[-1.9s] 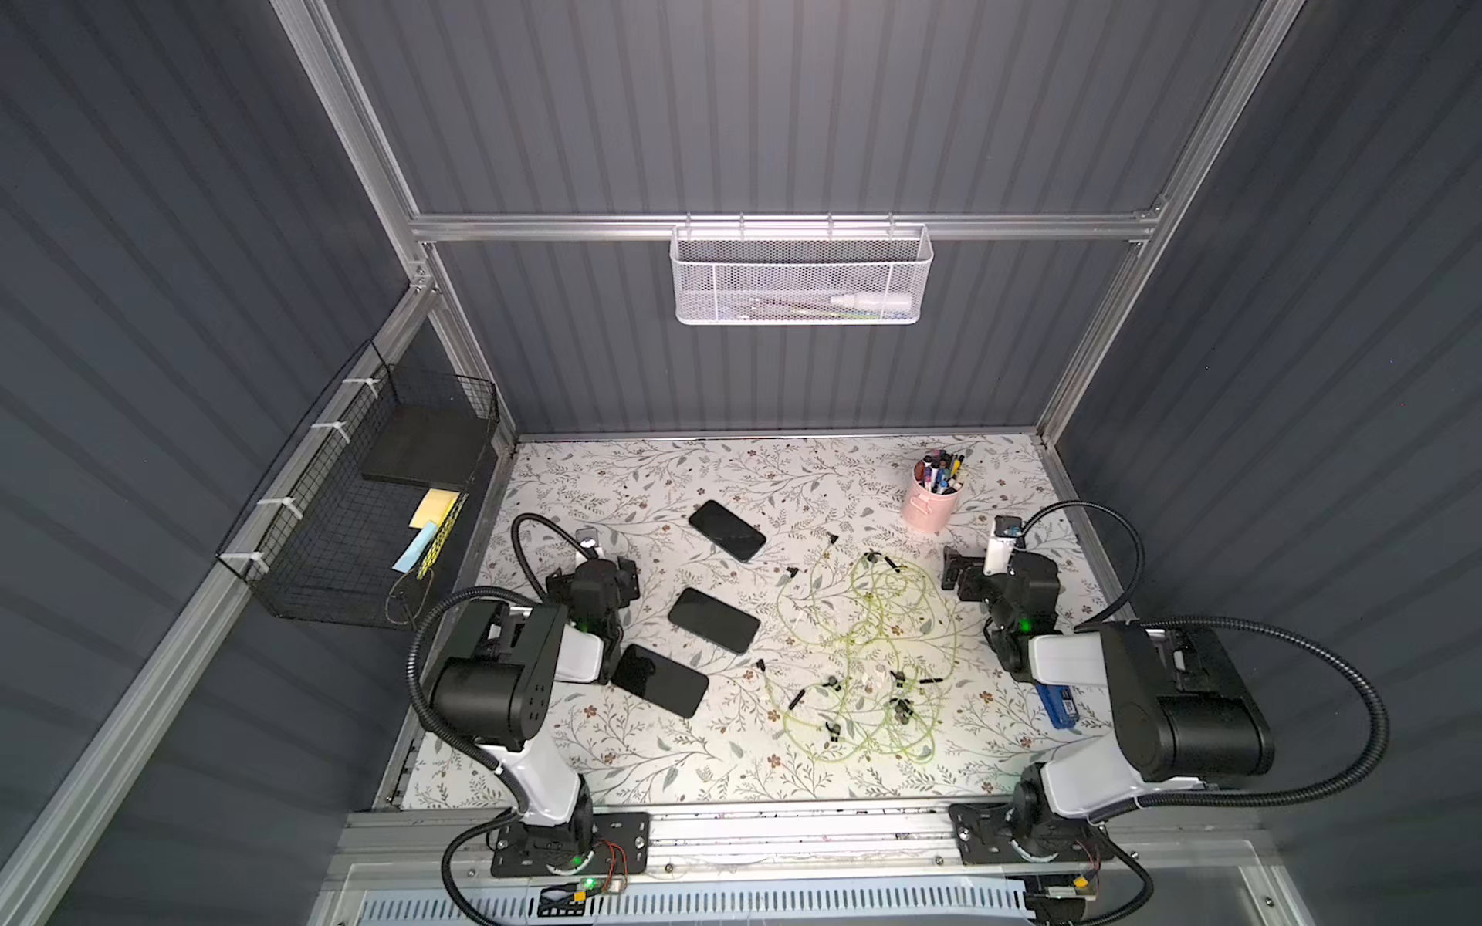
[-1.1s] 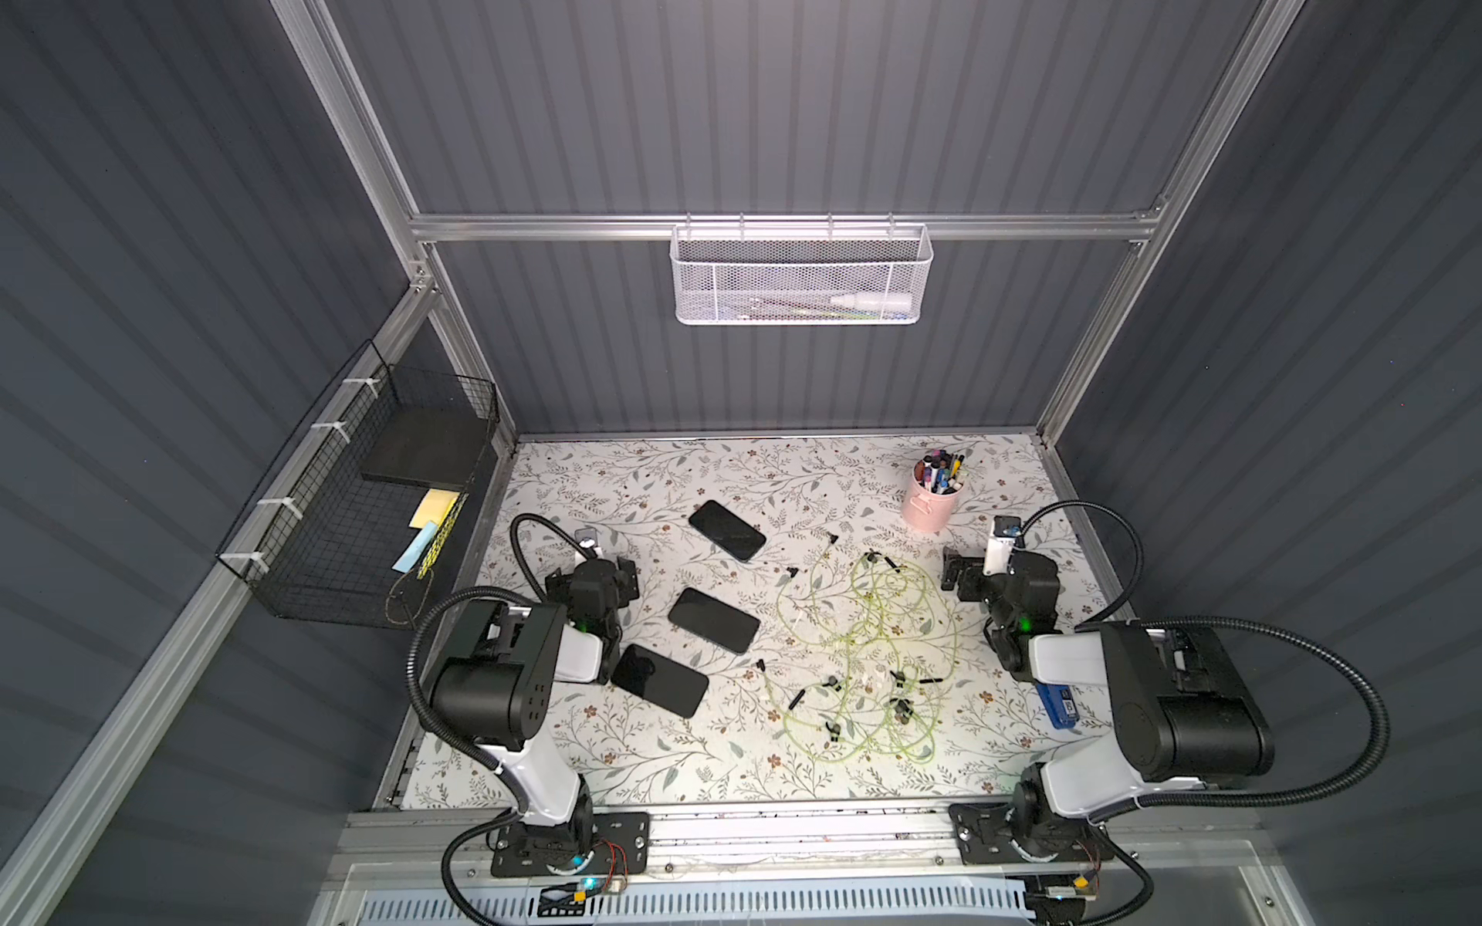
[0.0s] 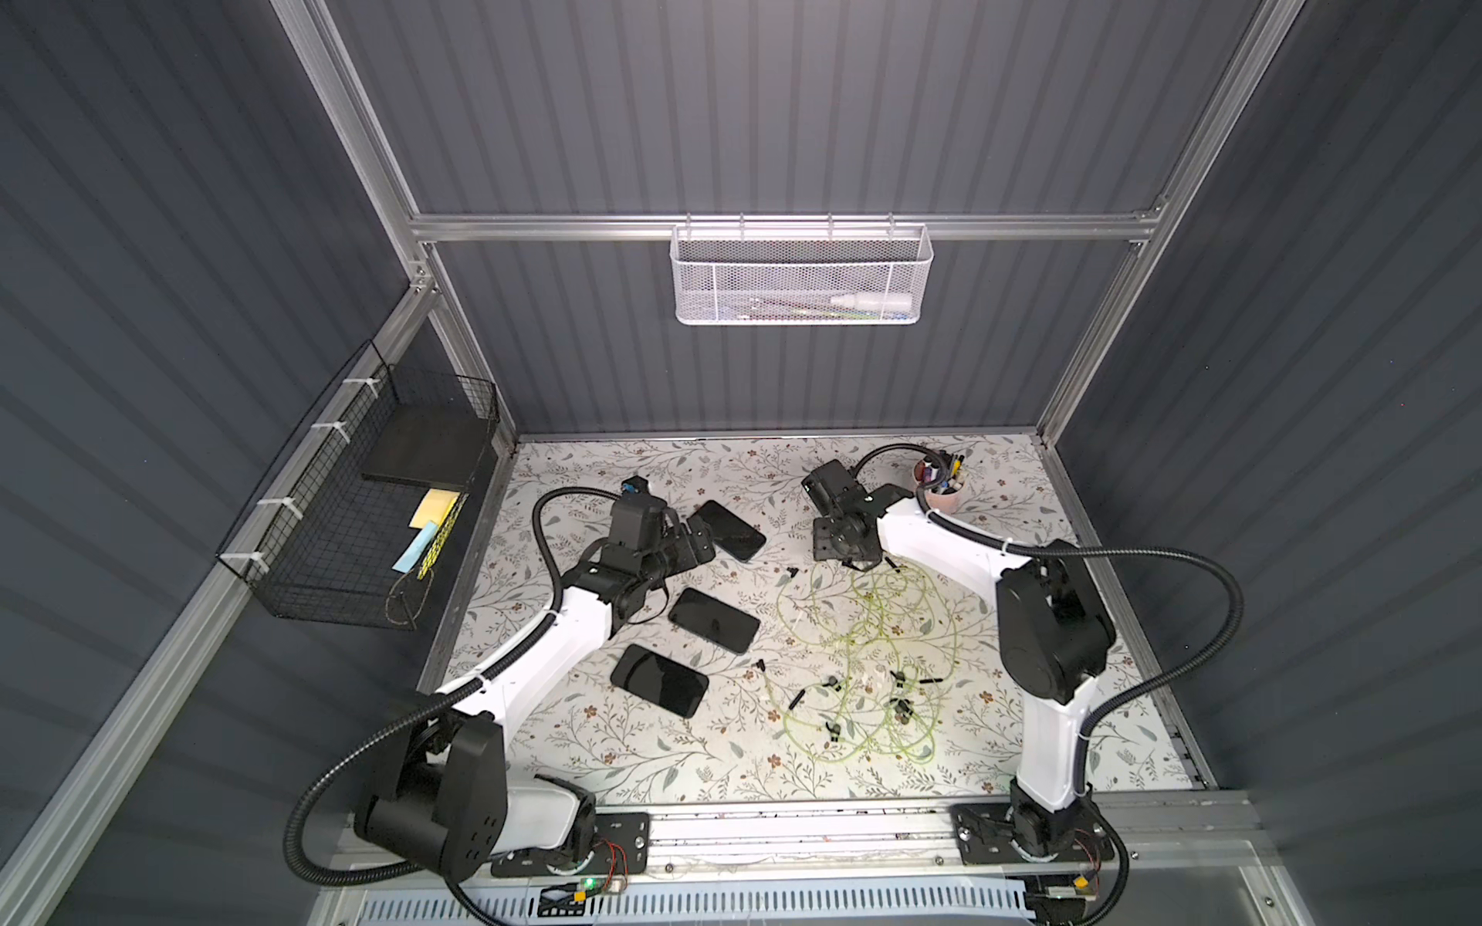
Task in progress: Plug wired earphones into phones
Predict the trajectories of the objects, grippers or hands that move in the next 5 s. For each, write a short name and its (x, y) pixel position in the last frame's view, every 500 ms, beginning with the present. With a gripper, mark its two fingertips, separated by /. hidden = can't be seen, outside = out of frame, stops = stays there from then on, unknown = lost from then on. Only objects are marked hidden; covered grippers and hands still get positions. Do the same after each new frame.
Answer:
robot's left gripper: (659, 547)/(705, 529) (663, 551)/(710, 535) (675, 543)/(721, 526) (679, 541)/(726, 524) (679, 542)/(726, 526) (704, 542)/(744, 523) (748, 553)/(776, 535) (734, 551)/(765, 533) (724, 550)/(758, 534) (750, 556)/(778, 539) (774, 566)/(786, 557)
robot's right gripper: (823, 539)/(857, 540) (815, 556)/(837, 555) (815, 554)/(830, 554) (805, 552)/(833, 554) (800, 549)/(822, 550) (818, 568)/(819, 568) (824, 579)/(825, 579) (809, 586)/(827, 587) (808, 578)/(810, 578) (812, 591)/(812, 591) (804, 582)/(804, 582)

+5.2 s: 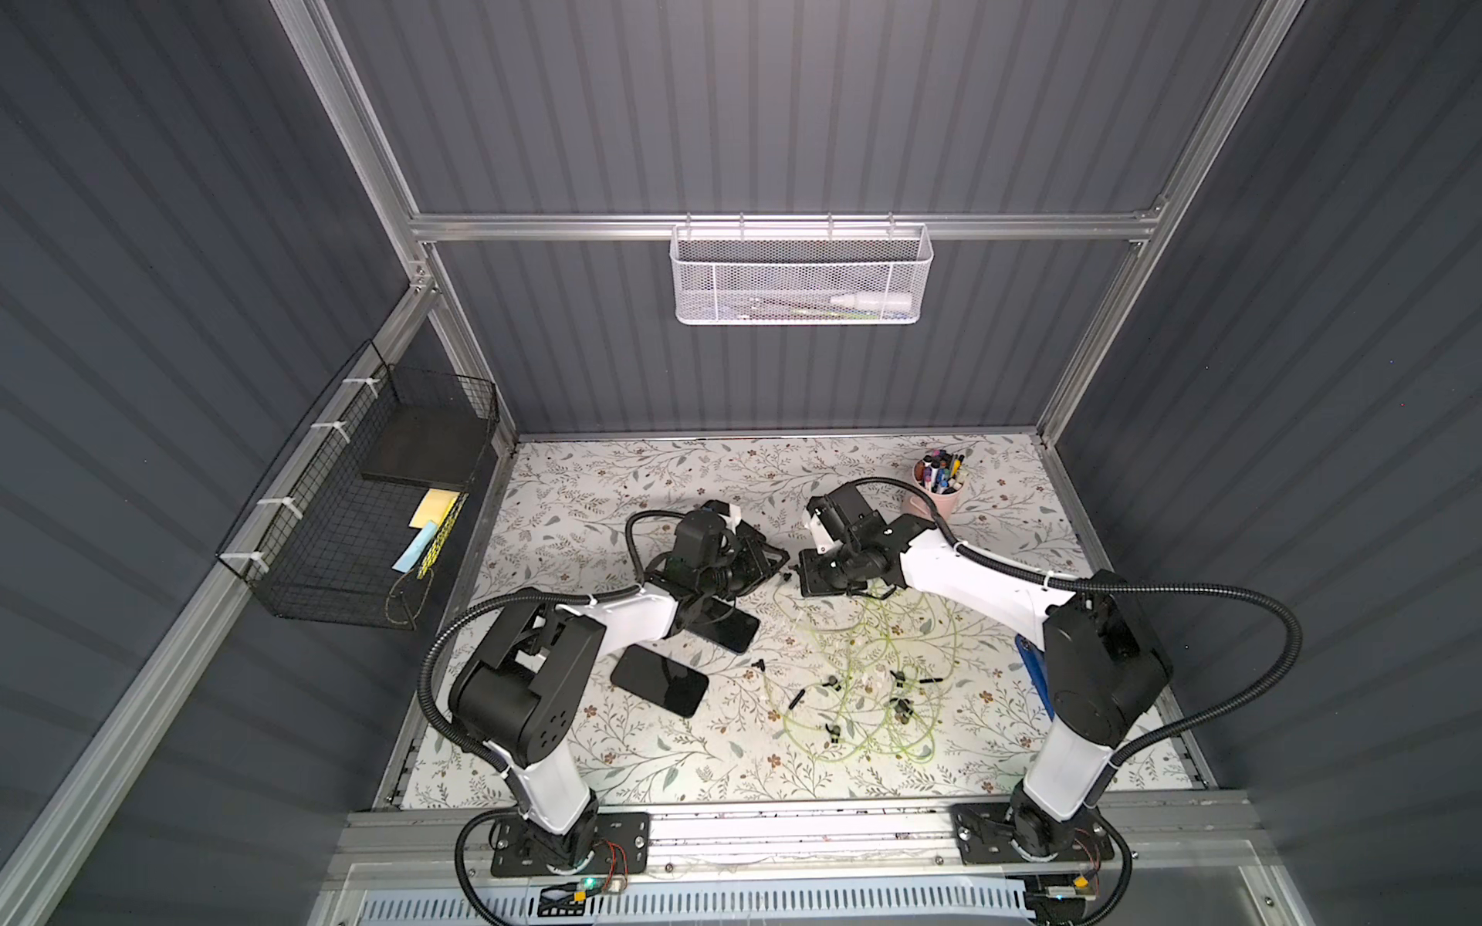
robot's left gripper: (778, 564)/(788, 556) (785, 567)/(790, 564) (788, 566)/(788, 566) (801, 562)/(801, 562) (815, 542)/(815, 542) (818, 541)/(818, 540) (820, 542)/(820, 541) (819, 541)/(820, 541) (778, 547)/(793, 522) (710, 501)/(742, 474) (702, 545)/(735, 518)
robot's right gripper: (801, 579)/(801, 579) (796, 574)/(796, 574) (796, 575)/(796, 575) (830, 558)/(844, 566) (831, 543)/(835, 550) (828, 542)/(829, 546) (826, 542)/(827, 543) (827, 542)/(827, 543) (832, 541)/(832, 542) (845, 558)/(846, 559) (850, 570)/(851, 570)

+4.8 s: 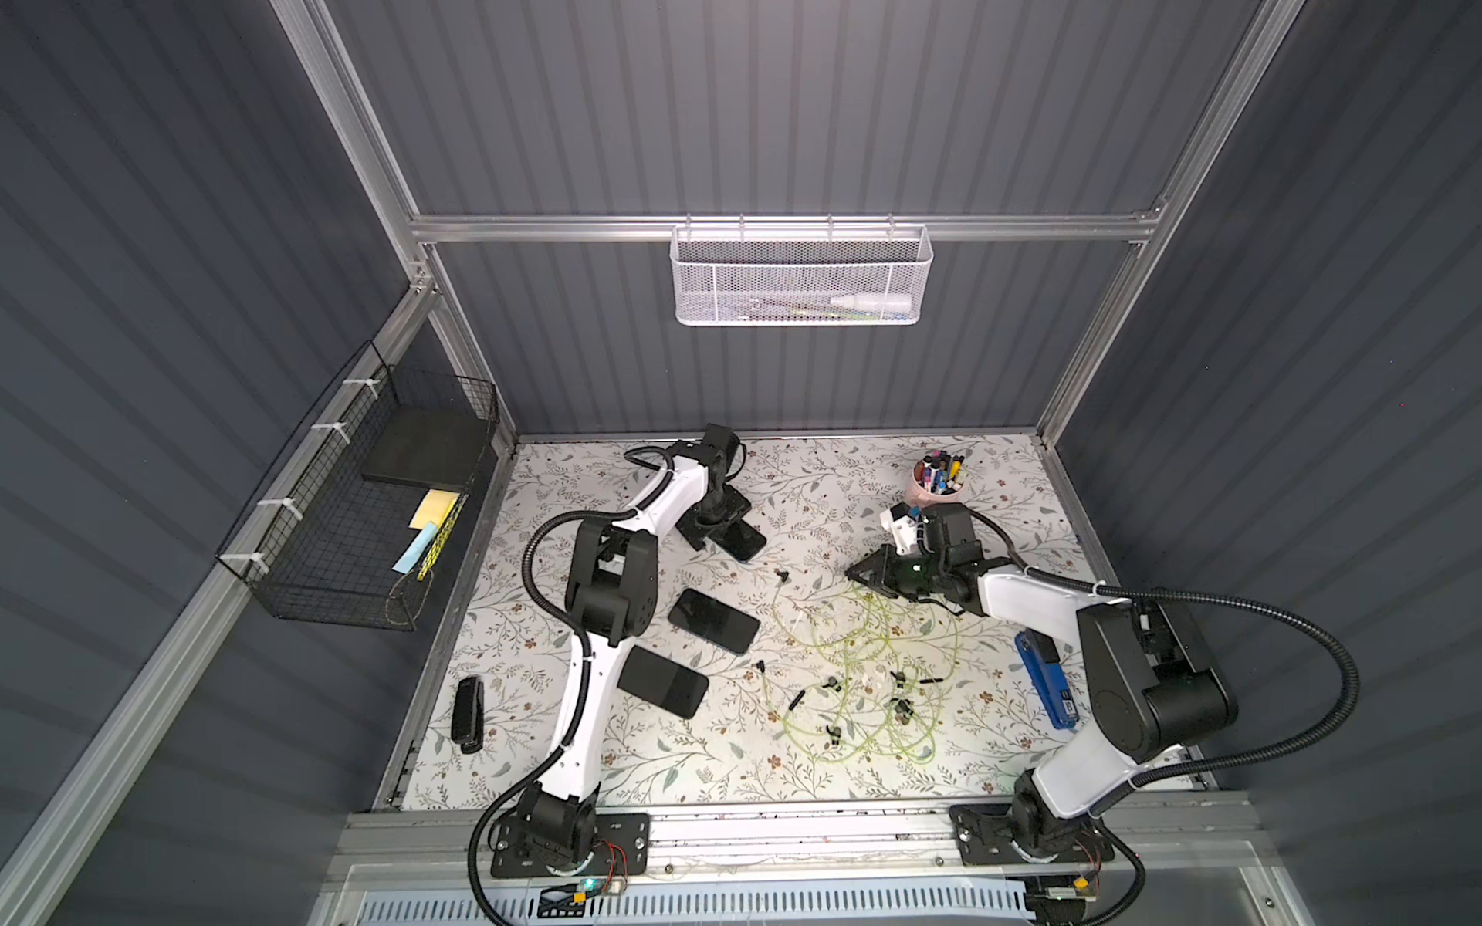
robot's left gripper: (701, 543)/(732, 517) (707, 540)/(739, 515) (703, 561)/(740, 541) (702, 563)/(736, 548) (698, 563)/(731, 550) (727, 557)/(752, 528) (752, 544)/(762, 505) stops
robot's right gripper: (850, 568)/(851, 569) (850, 576)/(852, 576) (850, 585)/(851, 586) (852, 589)/(853, 590) (854, 587)/(855, 587) (842, 572)/(843, 572) (808, 560)/(809, 559) (800, 537)/(801, 536) stops

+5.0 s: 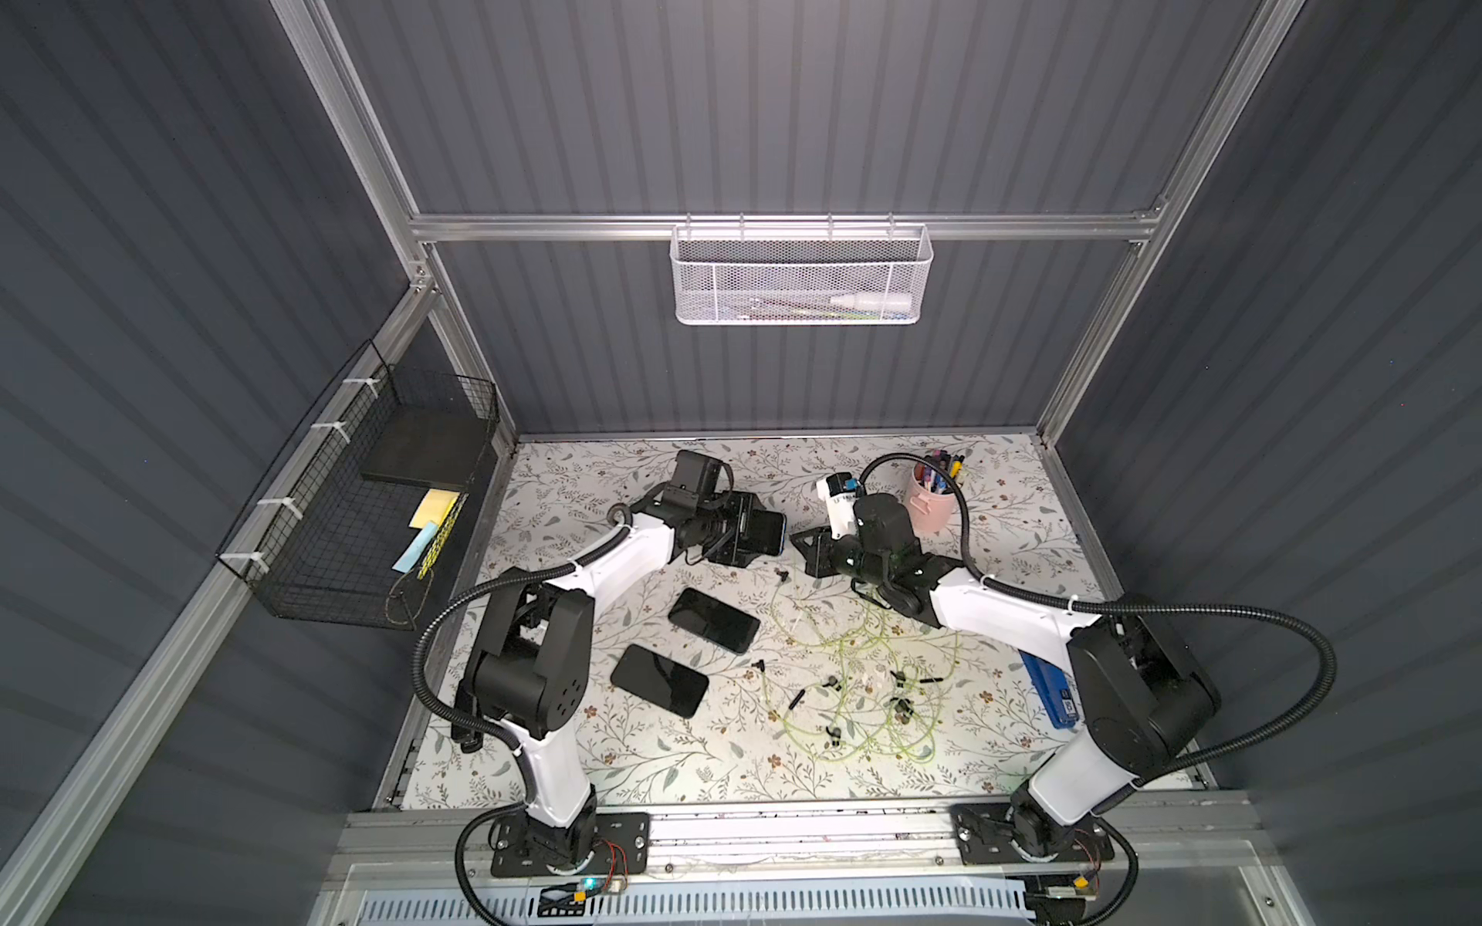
black smartphone with blue edge: (750, 530) (750, 530) (750, 534) (731, 543) (694, 557) stops
robot's left gripper: (759, 551)/(764, 511) (758, 551)/(762, 511) (764, 554)/(769, 514) (733, 555)/(740, 515) (690, 577)/(702, 538) (683, 582)/(700, 548) (684, 578)/(704, 546) (679, 535)/(709, 503) (780, 558)/(798, 544) (786, 556)/(798, 547) (792, 555)/(798, 550)
robot's right gripper: (794, 536)/(796, 535) (794, 534)/(796, 534) (795, 532)/(796, 532) (817, 542)/(822, 543) (803, 556)/(818, 557) (797, 566)/(811, 566) stops

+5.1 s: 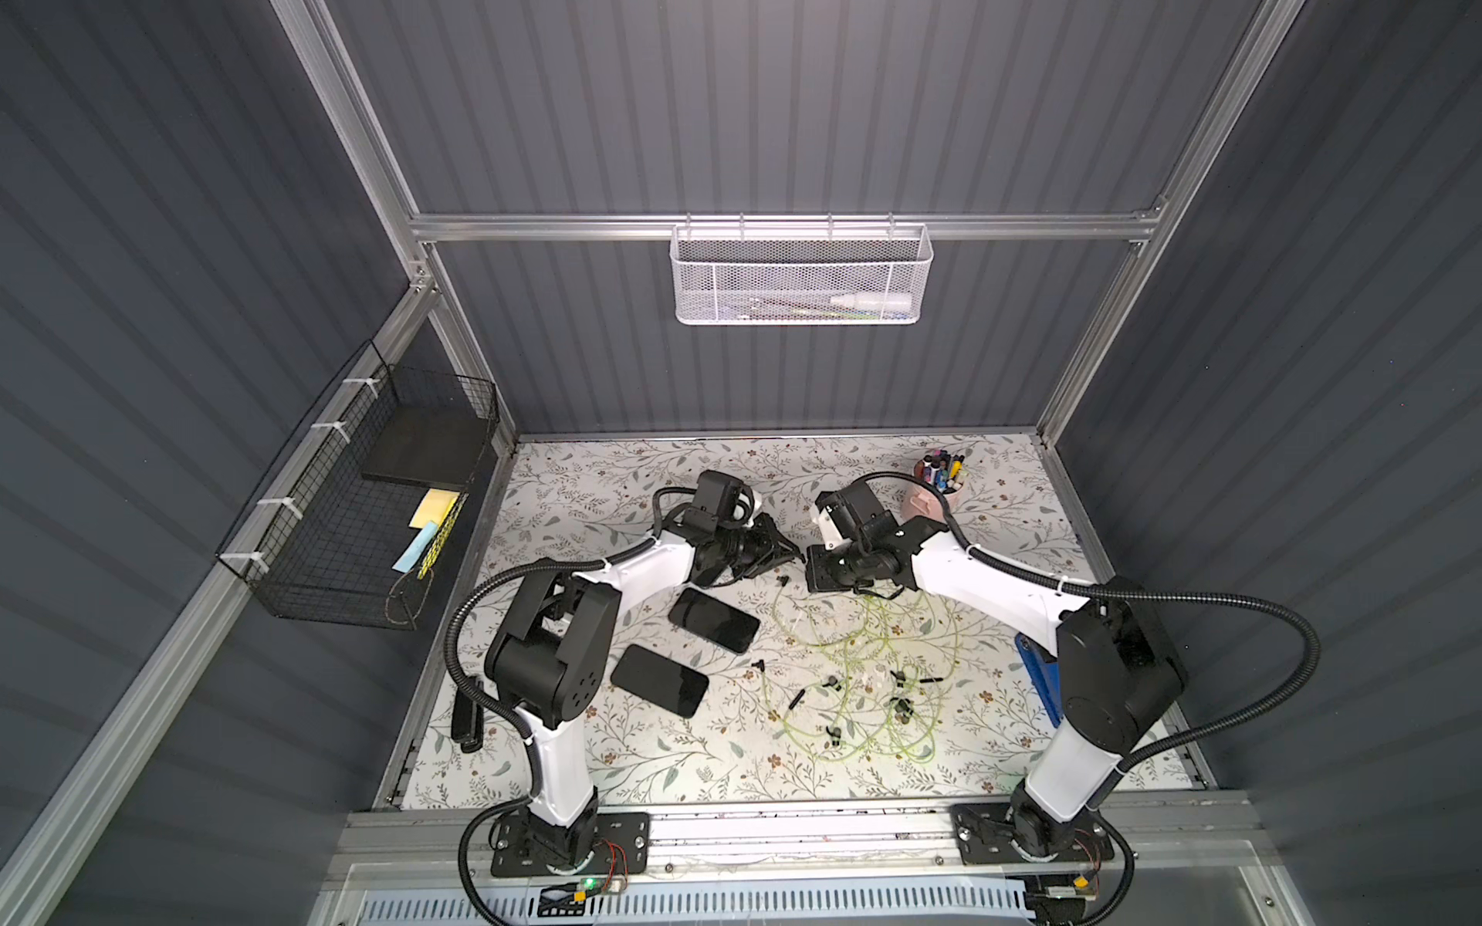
robot's left gripper: (794, 555)/(799, 551) (798, 557)/(799, 556) (801, 545)/(802, 545) (812, 524)/(812, 524) (813, 523)/(813, 522) (814, 526)/(814, 525) (814, 526)/(814, 526) (813, 527)/(813, 526) (707, 535)/(745, 501) (665, 583)/(697, 551) (672, 582)/(700, 546)
robot's right gripper: (806, 572)/(806, 572) (804, 574)/(804, 574) (830, 557)/(841, 563) (825, 533)/(826, 540) (824, 528)/(825, 534) (817, 530)/(818, 534) (818, 528)/(819, 532) (820, 530)/(820, 531) (831, 532)/(831, 533) (838, 554)/(839, 555) (840, 560)/(841, 560)

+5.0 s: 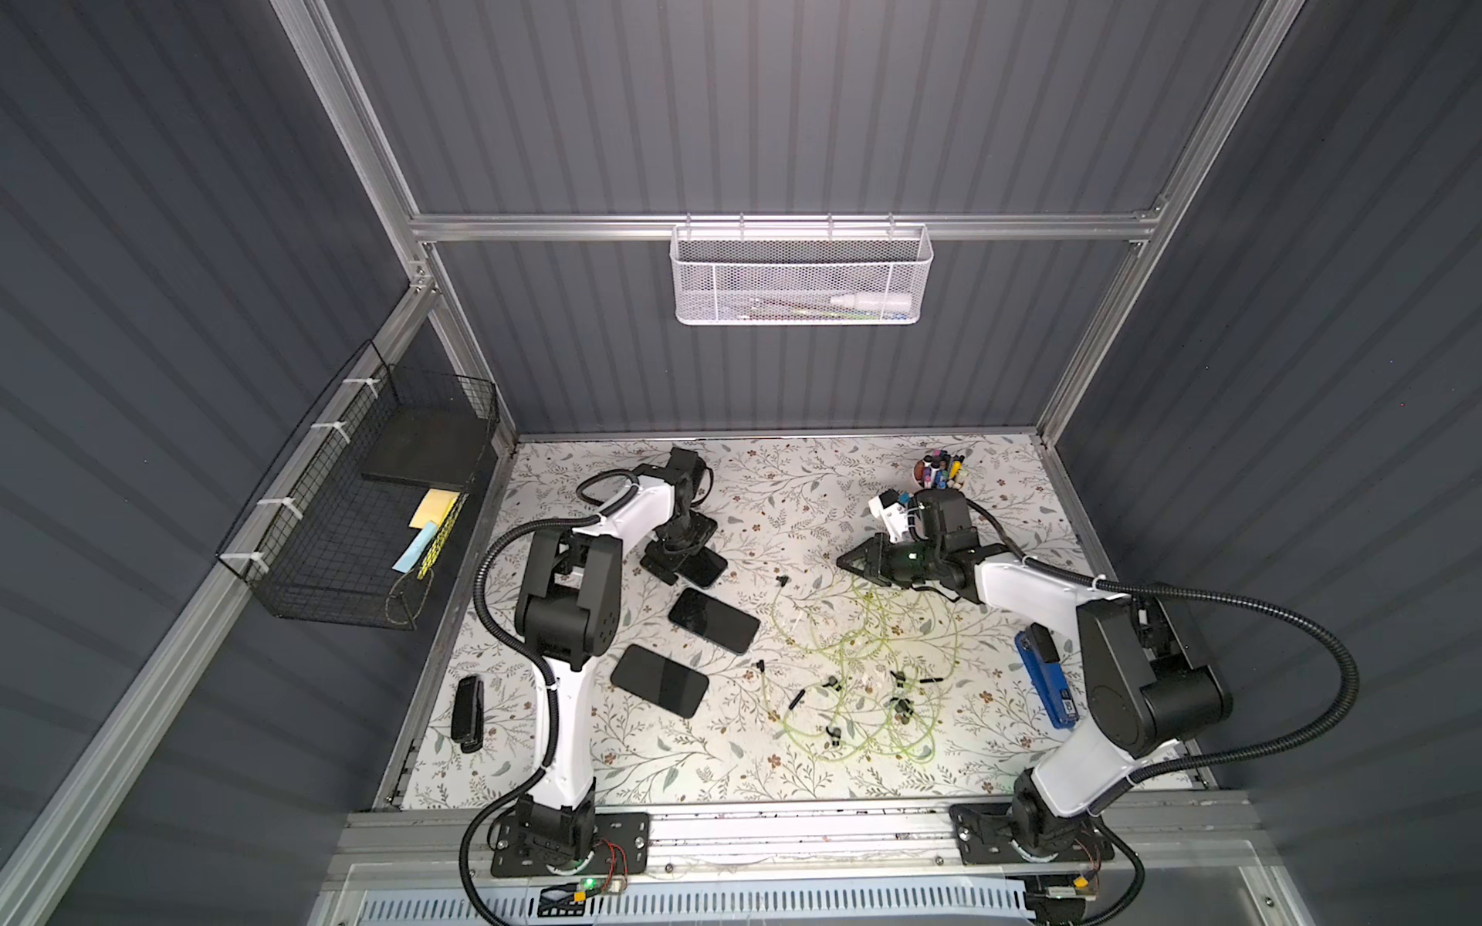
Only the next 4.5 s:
black smartphone with blue edge: (685, 558) (690, 556) (689, 557) (688, 560) (702, 551) (729, 549) stops
robot's left gripper: (672, 582)/(700, 546) (679, 574)/(706, 543) (678, 579)/(704, 555) (675, 580)/(702, 555) (695, 573)/(716, 538) (728, 570)/(736, 530) (733, 565)/(739, 523) stops
robot's right gripper: (840, 560)/(841, 560) (840, 561)/(841, 562) (840, 563)/(841, 564) (836, 567)/(837, 568) (800, 578)/(802, 578) (786, 566)/(788, 565) (786, 559)/(788, 558) (780, 552)/(782, 551) stops

